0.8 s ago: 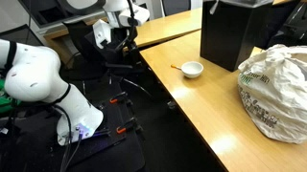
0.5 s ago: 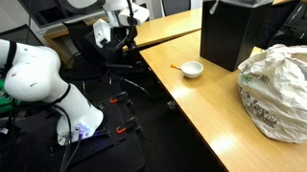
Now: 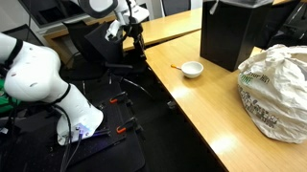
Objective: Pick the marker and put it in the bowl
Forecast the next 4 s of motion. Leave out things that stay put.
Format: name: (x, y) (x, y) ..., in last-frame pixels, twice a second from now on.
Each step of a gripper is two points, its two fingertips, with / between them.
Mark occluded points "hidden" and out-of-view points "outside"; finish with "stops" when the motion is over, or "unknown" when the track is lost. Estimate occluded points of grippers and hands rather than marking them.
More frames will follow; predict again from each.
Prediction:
marker with orange cap: (178, 68) (178, 68) (178, 68) (178, 68) (178, 66) (177, 56) (189, 60) (197, 65) (196, 69)
black robot gripper: (143, 60)/(144, 50) (156, 64)/(161, 56) (164, 67)/(169, 59) (171, 69)/(176, 63) (172, 65)/(174, 63) (171, 56)/(173, 53) (181, 61)/(183, 58) (189, 66)/(191, 63) (189, 66)/(193, 61)

